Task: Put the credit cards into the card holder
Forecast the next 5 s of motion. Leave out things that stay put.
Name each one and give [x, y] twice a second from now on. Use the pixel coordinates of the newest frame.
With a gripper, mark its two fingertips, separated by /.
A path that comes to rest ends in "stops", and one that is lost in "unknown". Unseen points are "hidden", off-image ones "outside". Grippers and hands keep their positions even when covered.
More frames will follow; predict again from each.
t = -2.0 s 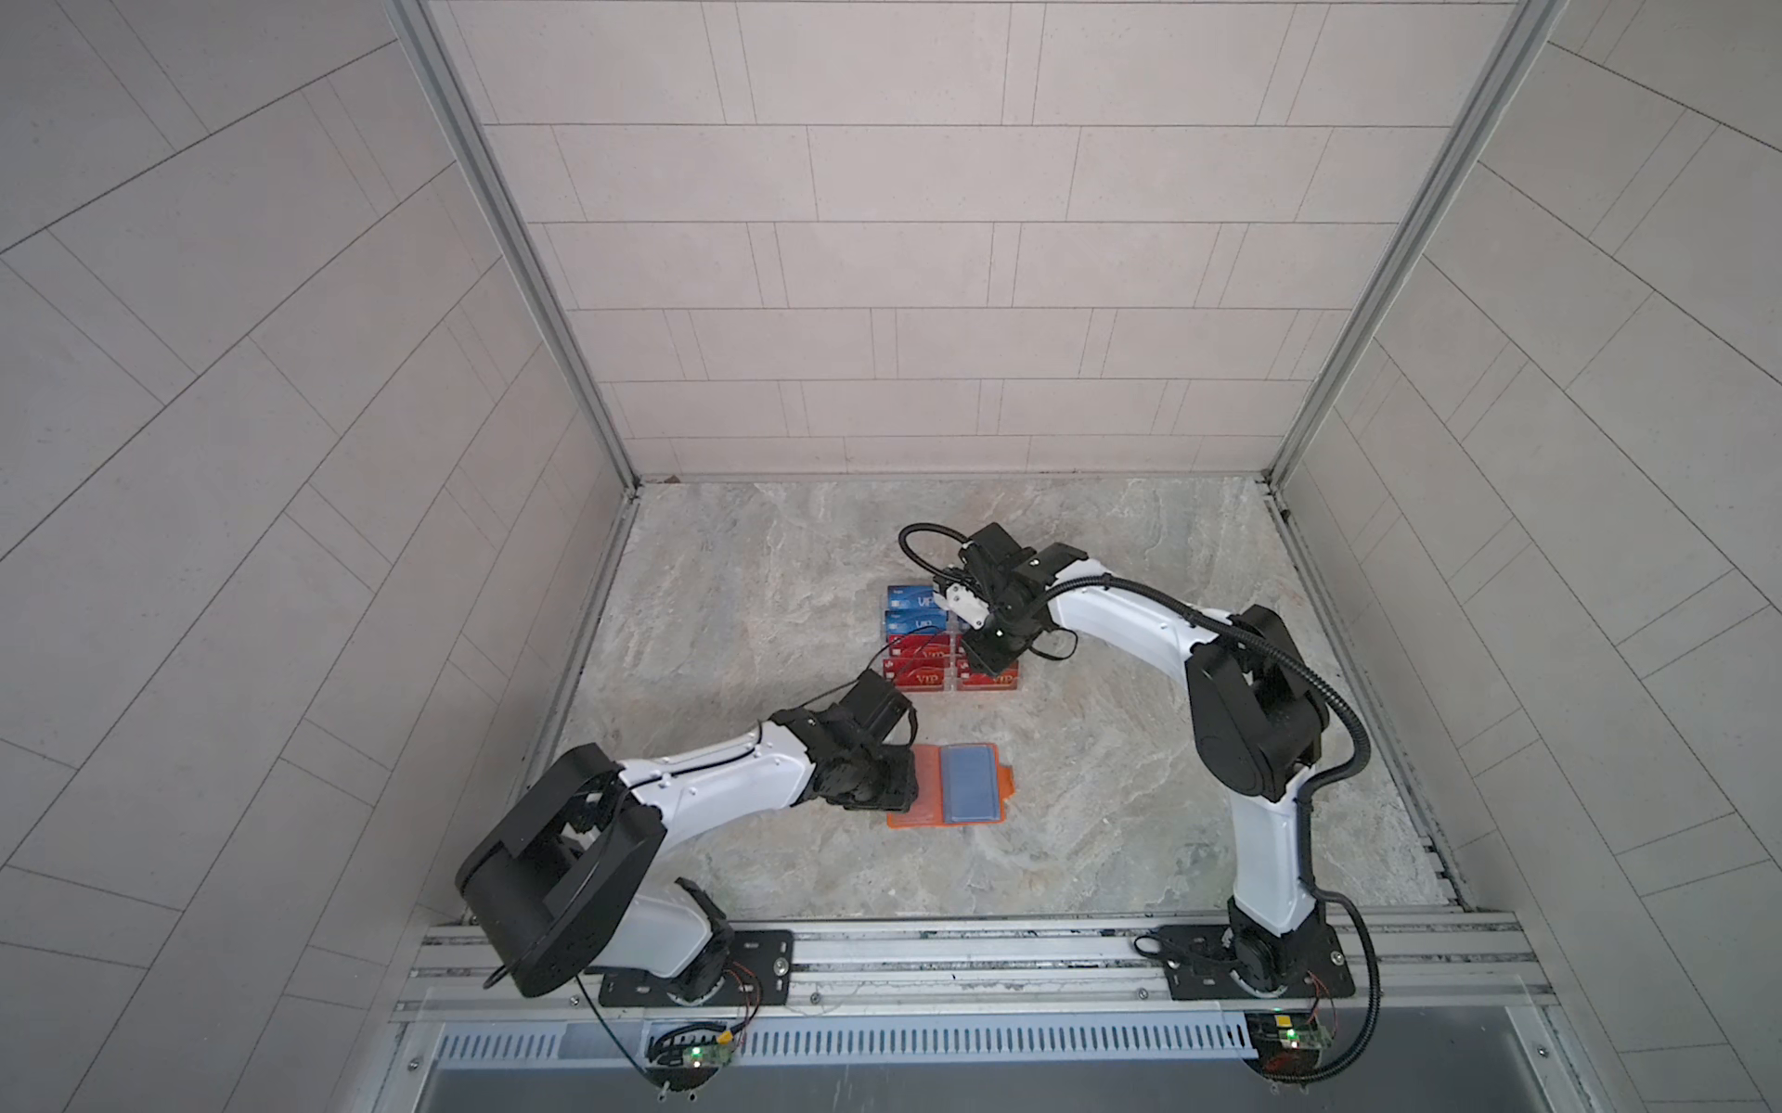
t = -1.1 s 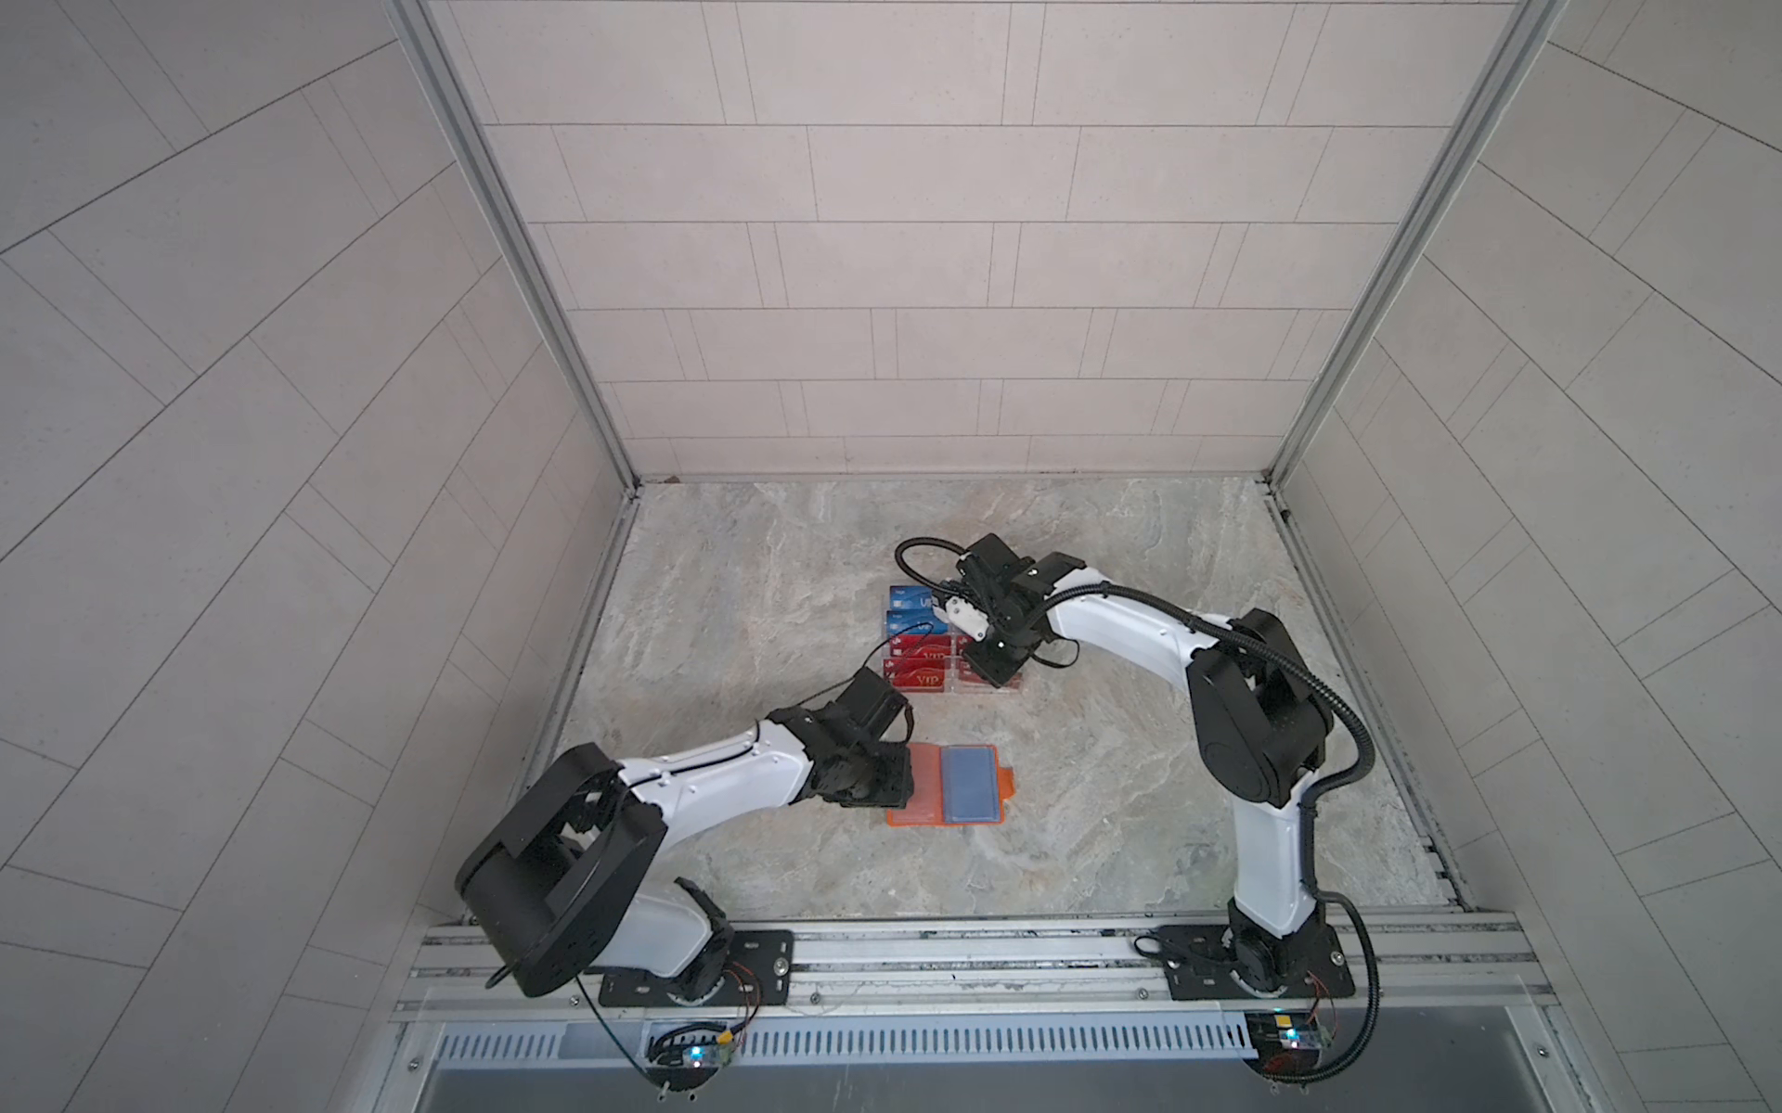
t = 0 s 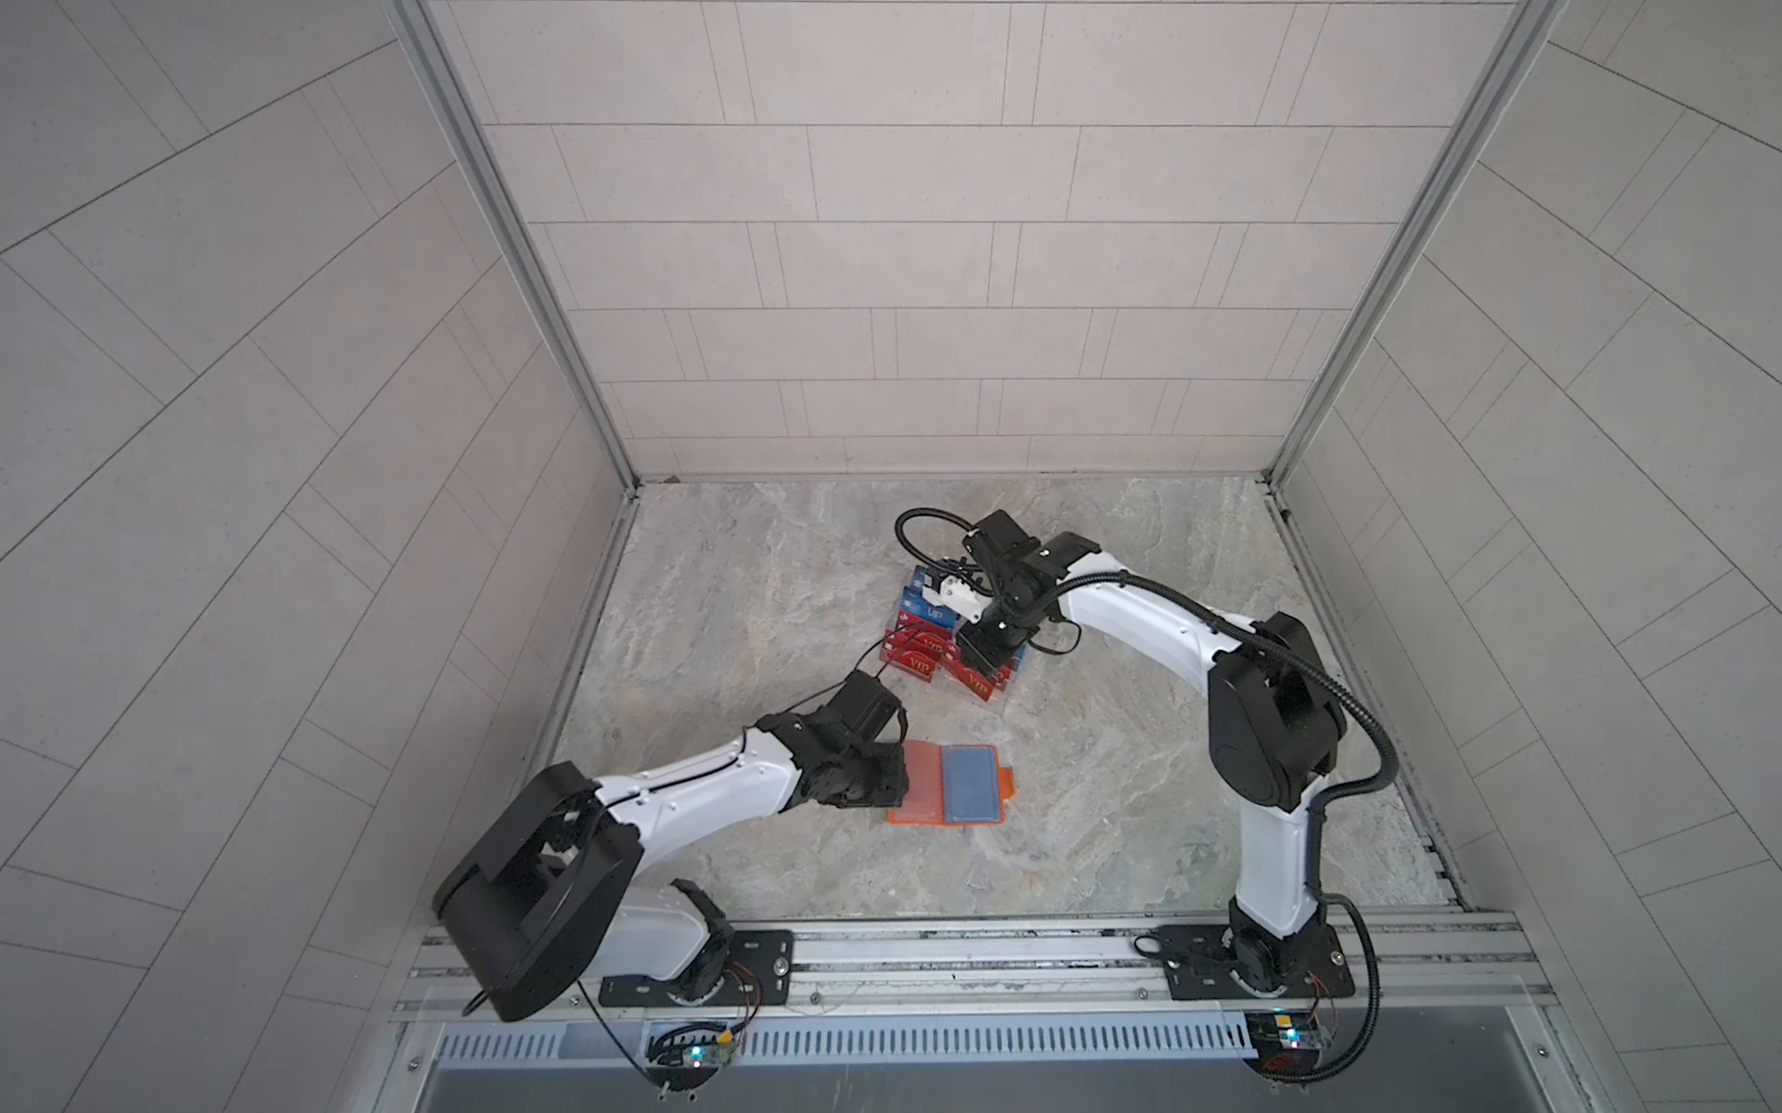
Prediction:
red credit card: [969, 671] [965, 717] [960, 763] [958, 787] [958, 793] [954, 796] [950, 789] [948, 781] stops
right gripper: [975, 665]/[980, 659] [970, 707]/[976, 706] [966, 749]/[971, 752] [961, 771]/[966, 776] [963, 777]/[968, 782] [959, 779]/[965, 785] [958, 775]/[963, 780] [956, 767]/[962, 772] stops

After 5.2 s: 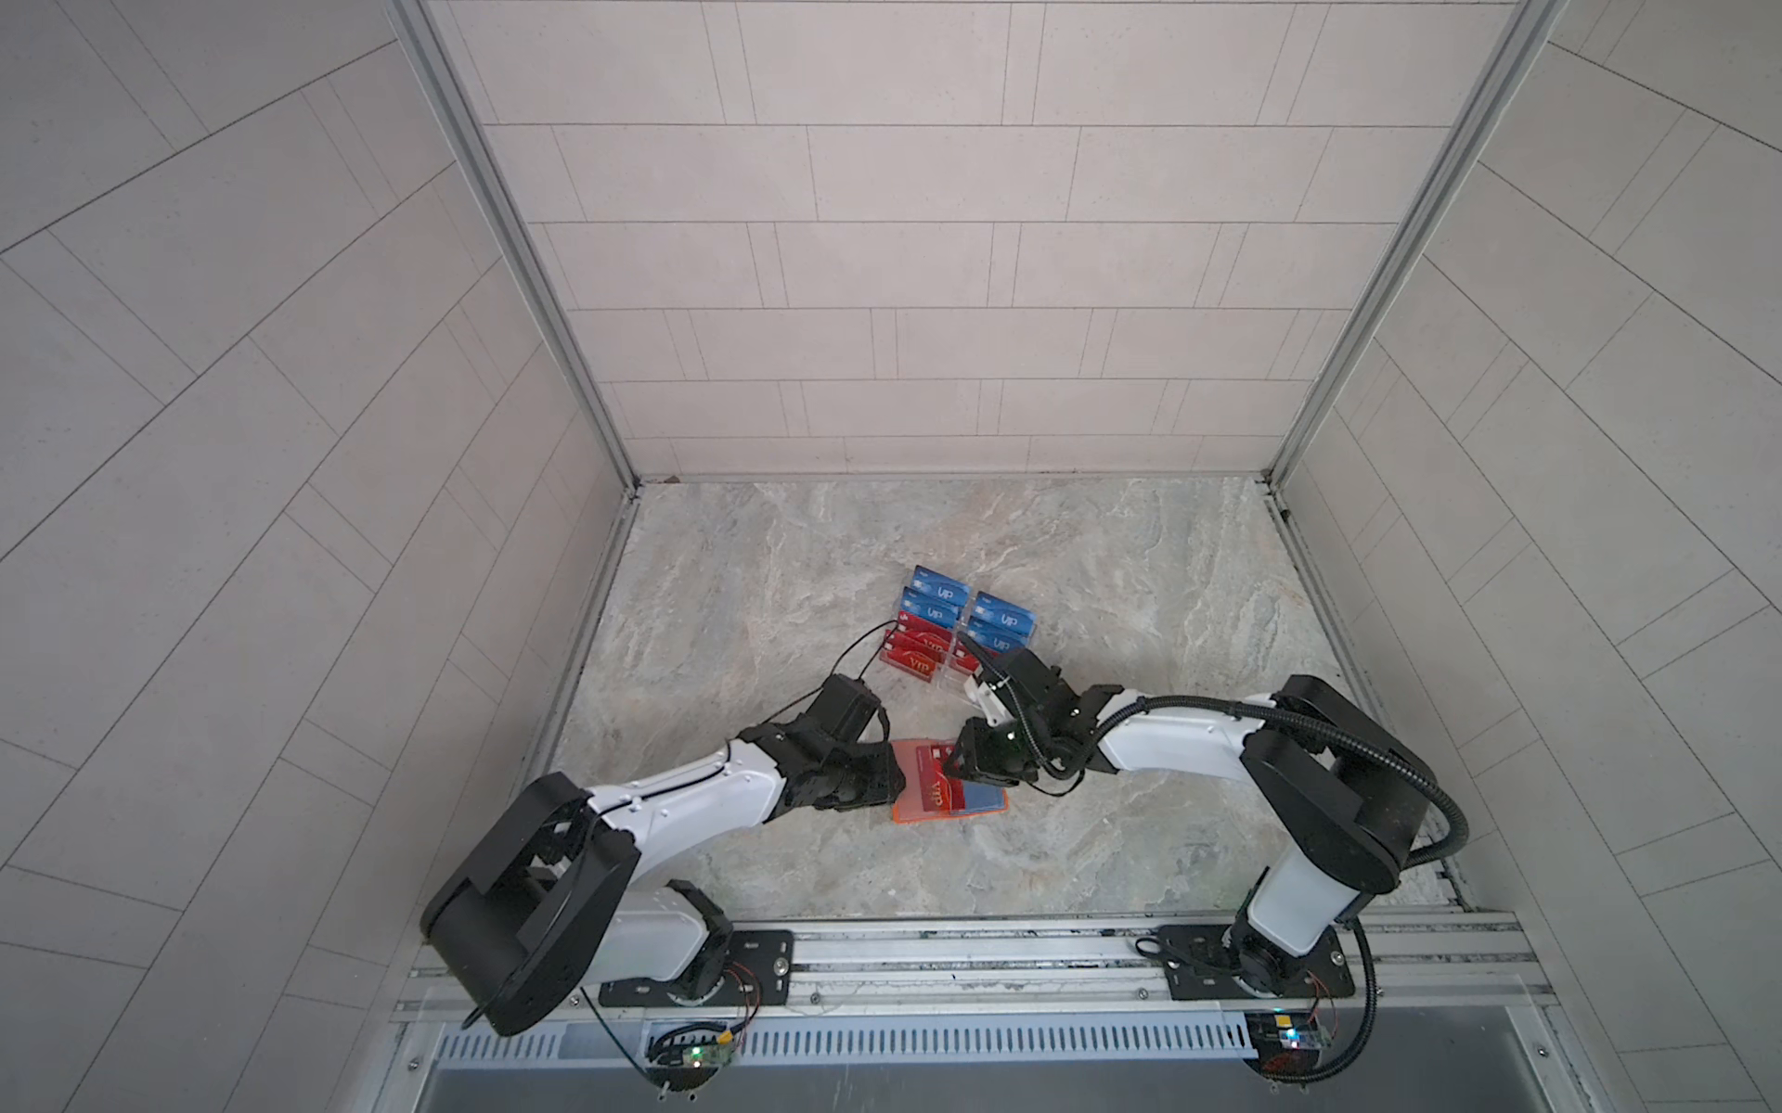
red credit card: [938, 779] [932, 778] [925, 776] [916, 774] [913, 771] [904, 770] stops
left gripper: [899, 796]/[899, 785] [906, 791]/[906, 778] [910, 786]/[910, 772] [910, 779]/[910, 765] [908, 776]/[908, 762] [903, 779]/[903, 765] [893, 788]/[893, 774] [887, 789]/[887, 775] [894, 770]/[897, 756] [925, 750]/[931, 736] [937, 764]/[942, 750]
right gripper: [944, 768]/[949, 774] [935, 770]/[940, 777] [926, 771]/[932, 779] [922, 771]/[927, 779] [919, 771]/[925, 779] [907, 773]/[913, 781] [904, 770]/[910, 778] [912, 760]/[919, 769] [935, 748]/[943, 757] [951, 753]/[959, 761] [958, 760]/[966, 768]

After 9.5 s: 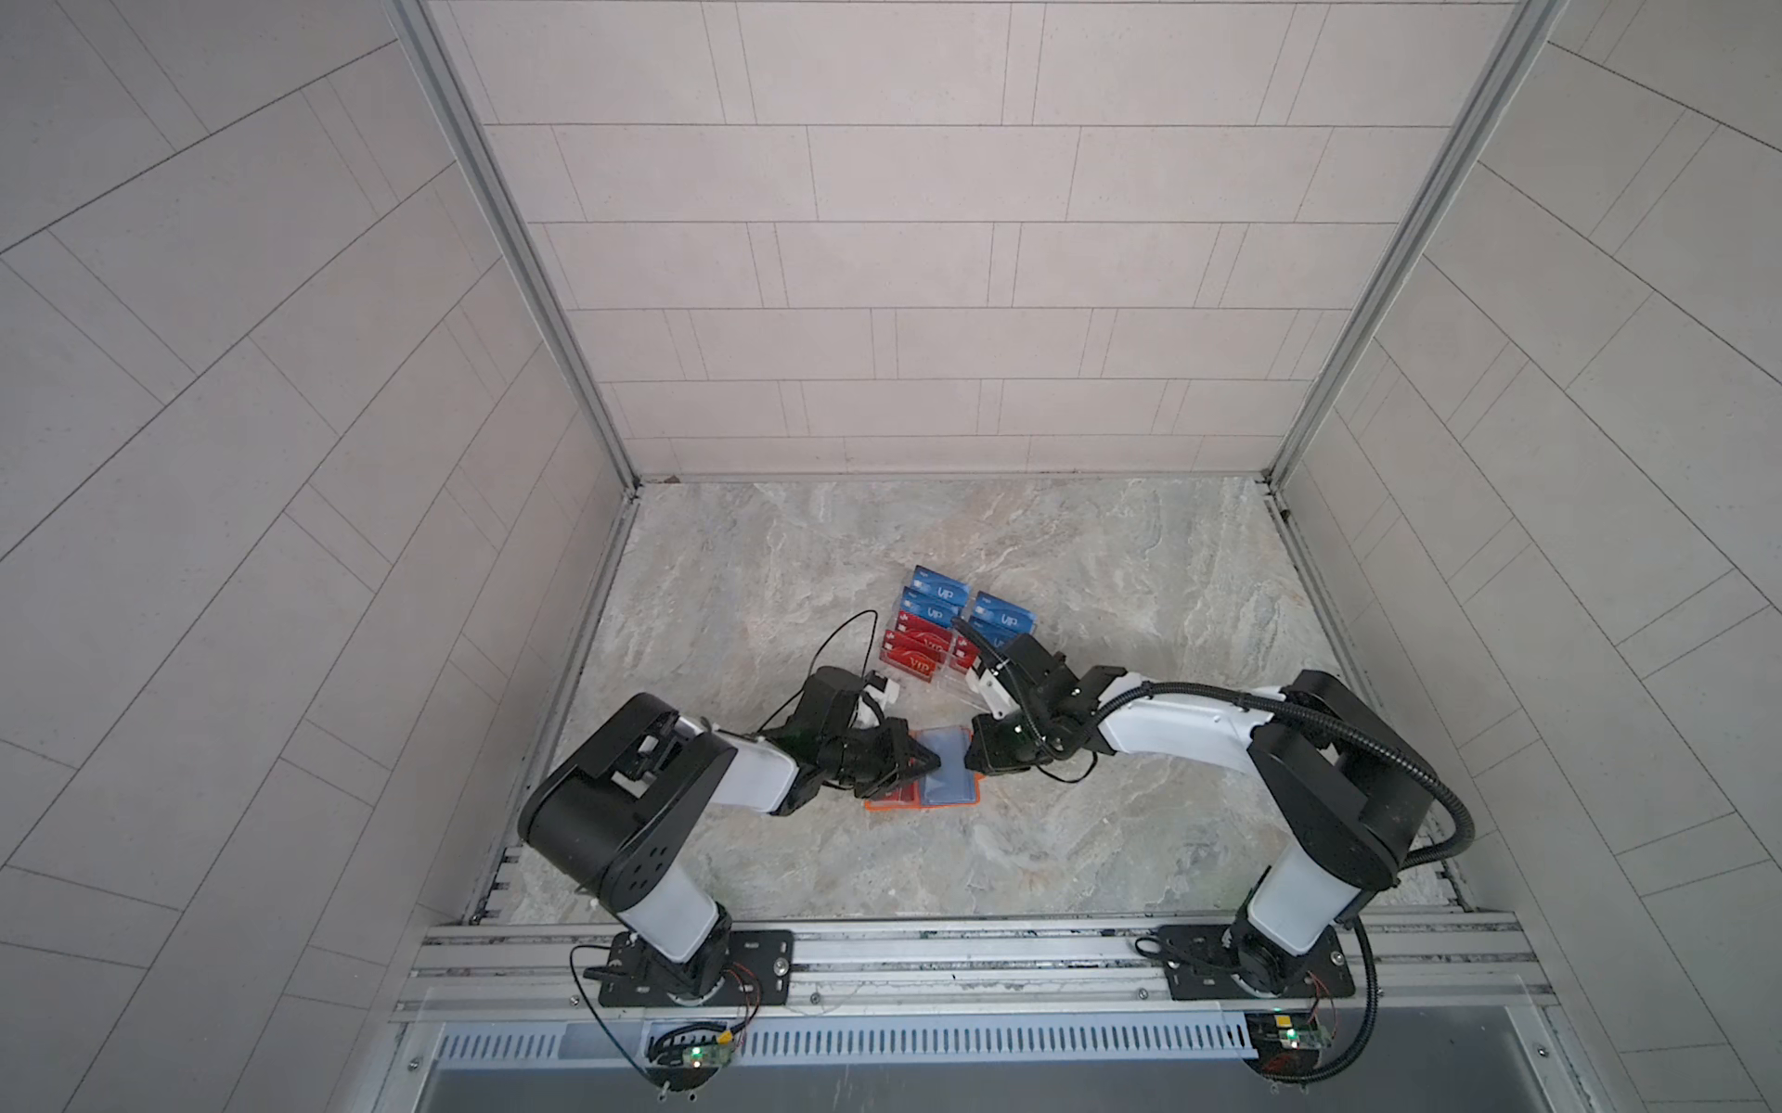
left gripper: [936, 768]/[941, 760] [936, 768]/[941, 760] [927, 771]/[952, 751] [895, 762]/[913, 742] [863, 754]/[874, 732] [872, 765]/[877, 751] [880, 776]/[880, 765] [888, 785]/[888, 774] stops
right gripper: [966, 760]/[972, 768] [961, 760]/[966, 768] [952, 762]/[961, 771] [930, 760]/[938, 768] [908, 757]/[916, 765] [902, 757]/[910, 765] [922, 765]/[930, 774] [930, 785]/[938, 793] [922, 787]/[930, 796] [934, 762]/[944, 770] [947, 736]/[958, 745]

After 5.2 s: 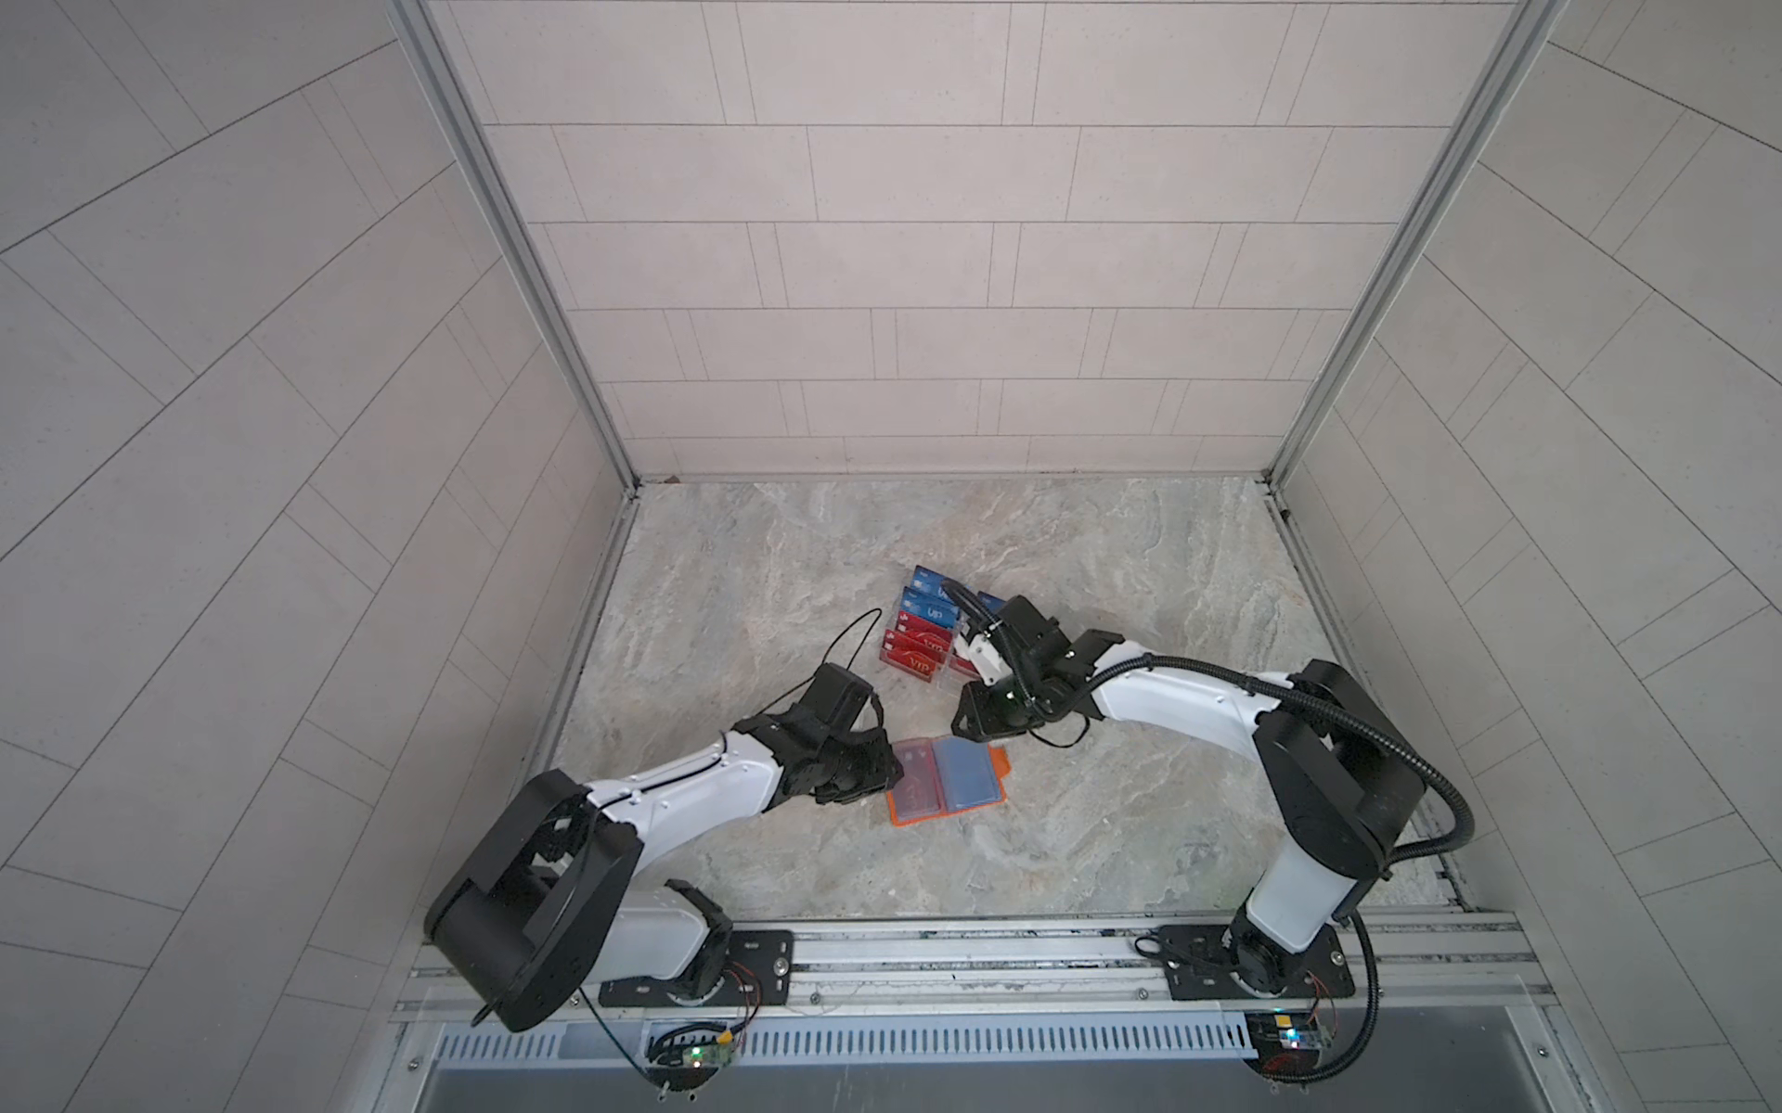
right gripper: [952, 726]/[963, 735] [952, 721]/[963, 729] [955, 722]/[966, 731] [963, 735]/[975, 743] [966, 737]/[977, 746] [940, 667]/[954, 675] [918, 648]/[929, 643] [903, 643]/[914, 632] [902, 648]/[913, 637] stops

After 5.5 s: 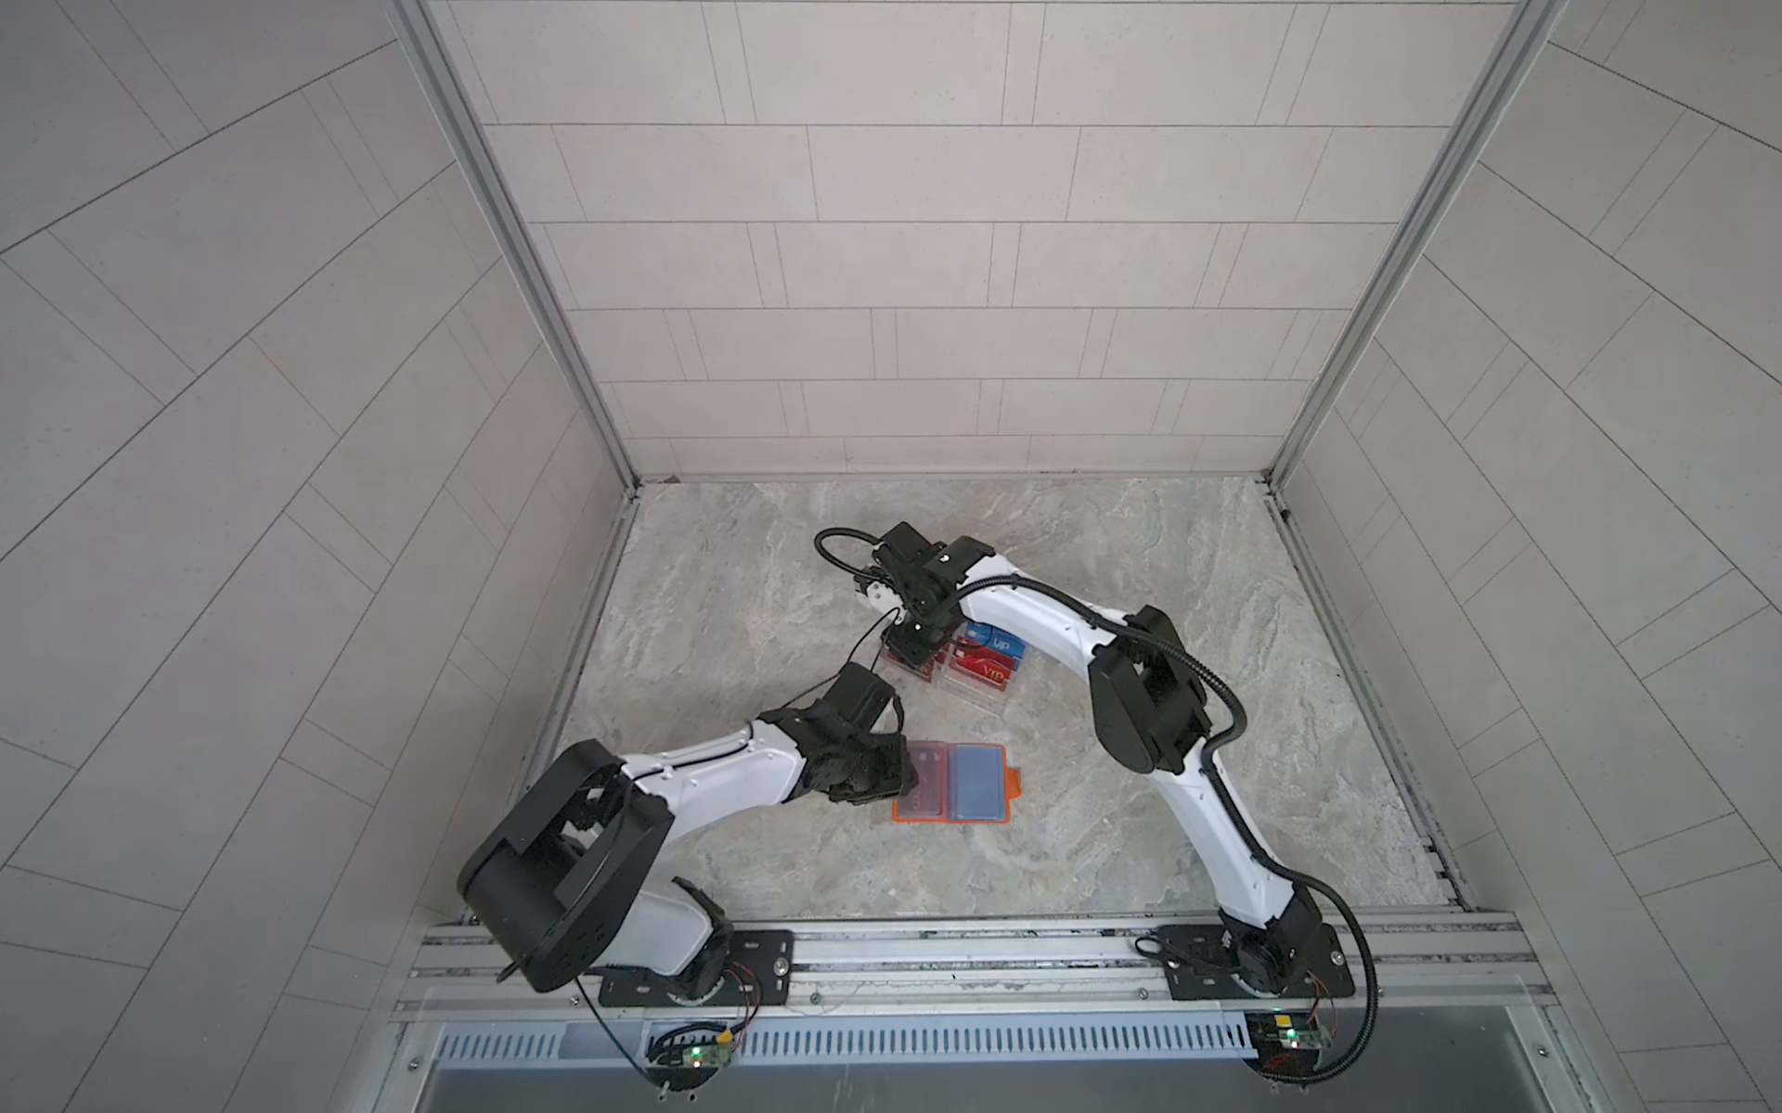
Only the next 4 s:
red credit card: [910, 657] [910, 657] [910, 657] [907, 652] [914, 647] [942, 667] [978, 757] [969, 775] [964, 787]
right gripper: [905, 665]/[916, 654] [900, 655]/[911, 644] [907, 656]/[913, 651] [908, 647]/[913, 641] [918, 636]/[923, 633] [947, 650]/[953, 653] [979, 738]/[987, 744] [973, 755]/[979, 761] [970, 768]/[975, 773]

